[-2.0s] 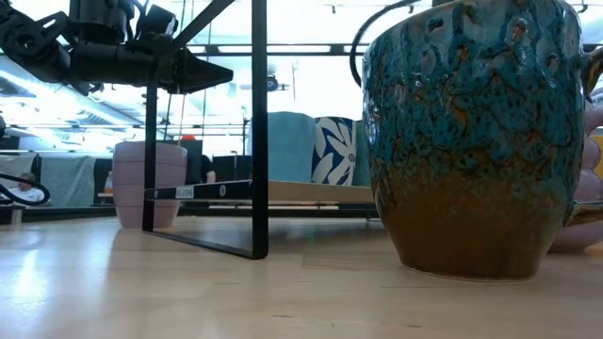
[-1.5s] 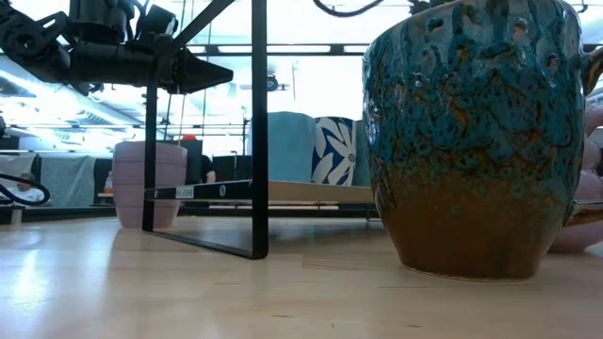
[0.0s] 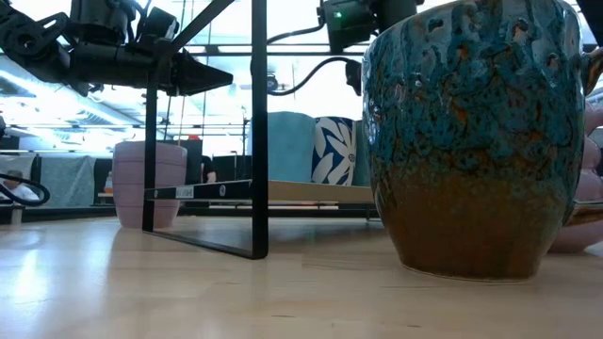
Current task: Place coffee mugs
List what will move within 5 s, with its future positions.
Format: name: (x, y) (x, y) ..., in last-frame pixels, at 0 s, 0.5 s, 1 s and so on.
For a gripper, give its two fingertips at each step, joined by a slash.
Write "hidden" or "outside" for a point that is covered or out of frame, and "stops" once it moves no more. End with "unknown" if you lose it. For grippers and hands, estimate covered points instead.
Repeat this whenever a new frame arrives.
pink ribbed mug: (568, 174) (568, 174) (568, 174) (568, 174) (568, 174) (569, 173) (569, 172) (562, 139) (503, 124) (414, 135) (411, 143)
robot's right gripper: (421, 137)/(422, 137) (415, 137)/(419, 138) (413, 125)/(419, 127) (413, 86)/(419, 90) (452, 42)/(457, 53) (509, 66)/(517, 86) (515, 136)/(522, 146) (521, 136)/(522, 138) (414, 74)/(418, 77) (383, 108)/(387, 110) (379, 116)/(386, 119)

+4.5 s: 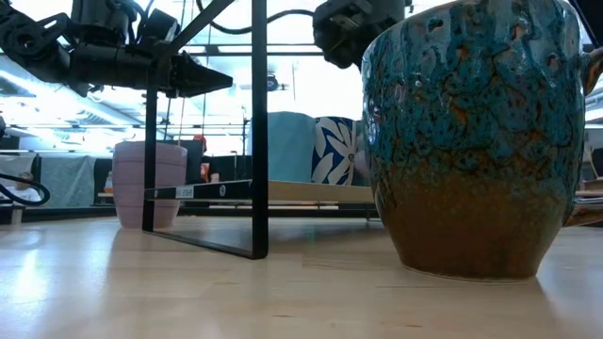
pink ribbed mug: (414, 135) (411, 143) stops
teal and brown glazed mug: (485, 136) (485, 136) (485, 136) (485, 136) (485, 136) (485, 136) (485, 136) (477, 133) (436, 120) (396, 107) (369, 104)
robot's right gripper: (383, 108)/(387, 110) (379, 116)/(386, 119) (374, 118)/(387, 123) (376, 108)/(389, 112) (356, 60)/(367, 70) (373, 15)/(380, 38) (398, 57)/(392, 78) (400, 82)/(385, 98) (399, 95)/(396, 98) (364, 44)/(362, 47) (341, 89)/(340, 90)

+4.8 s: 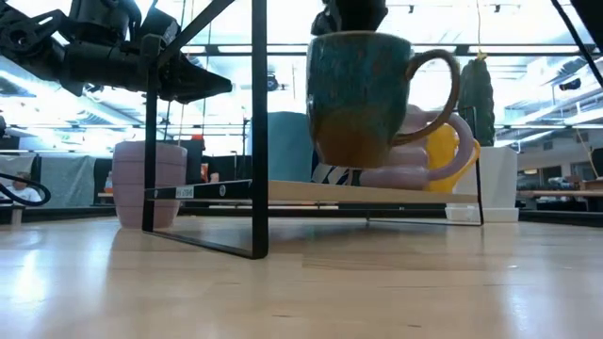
teal and brown glazed mug: (371, 99) (366, 112) (361, 125) (351, 132) stops
green and white mug: hidden hidden hidden hidden hidden hidden hidden hidden hidden (567, 136) (461, 97)
robot's left gripper: (232, 88)/(231, 84) (232, 90)/(230, 87) (232, 90)/(230, 87) (232, 90)/(230, 87) (232, 91)/(230, 88) (231, 93)/(230, 90) (231, 97)/(229, 94) (229, 102)/(228, 99) stops
robot's right gripper: (344, 73)/(342, 75) (343, 105)/(341, 106) (349, 110)/(346, 113) (349, 110)/(345, 112) (368, 54)/(368, 64) outside/(554, 12) outside outside outside (557, 96)/(560, 99) (445, 63)/(448, 66)

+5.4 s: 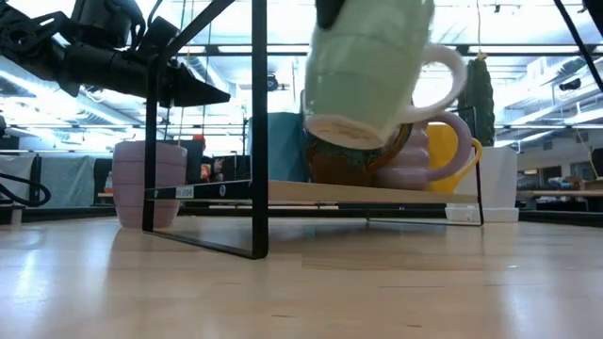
green and white mug: (376, 66) (342, 82) (317, 90) (302, 98) (289, 107) (280, 107) (275, 108) (272, 108) (265, 112) stops
robot's left gripper: (230, 98)/(230, 97) (231, 94)/(231, 93) (231, 94)/(231, 94) (231, 95)/(231, 95) (231, 96)/(230, 96) (231, 96)/(230, 96) (231, 96)/(230, 96) (231, 98)/(230, 98) (230, 102)/(229, 102) (230, 102)/(229, 101) (231, 82)/(226, 80)
robot's right gripper: (330, 19)/(334, 23) (288, 52)/(292, 56) (258, 60)/(263, 63) (246, 76)/(251, 79) (240, 70)/(250, 77) (230, 65)/(242, 72) (220, 67)/(232, 75) (215, 64)/(228, 74) (204, 56)/(234, 77) (220, 37)/(247, 58) (308, 8)/(327, 32)

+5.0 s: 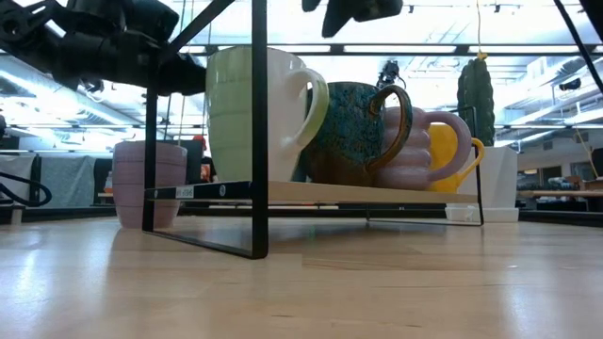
green and white mug: (263, 114) (263, 114) (263, 114) (263, 114) (263, 114) (263, 114) (264, 113) (266, 111) (268, 108) (271, 103) (272, 101)
robot's right gripper: (308, 8)/(327, 32) (315, 18)/(340, 41) outside (337, 11)/(363, 35) (318, 71)/(343, 87) (298, 73)/(323, 88) (299, 94)/(319, 105) (298, 92)/(311, 100) (307, 88)/(321, 98) (320, 69)/(334, 80) (313, 63)/(327, 74)

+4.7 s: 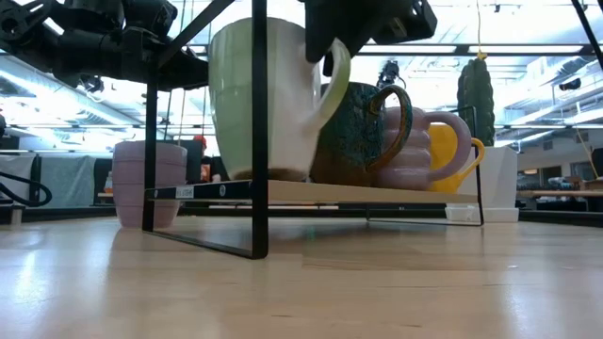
robot's right gripper: (315, 58)/(329, 70) (311, 65)/(325, 76) (315, 81)/(331, 93) (317, 47)/(351, 76) (389, 46)/(416, 61) (386, 78)/(410, 84) (383, 117)/(402, 121) (391, 123)/(399, 125) (398, 112)/(404, 114) (394, 103)/(401, 107) (403, 93)/(420, 102)

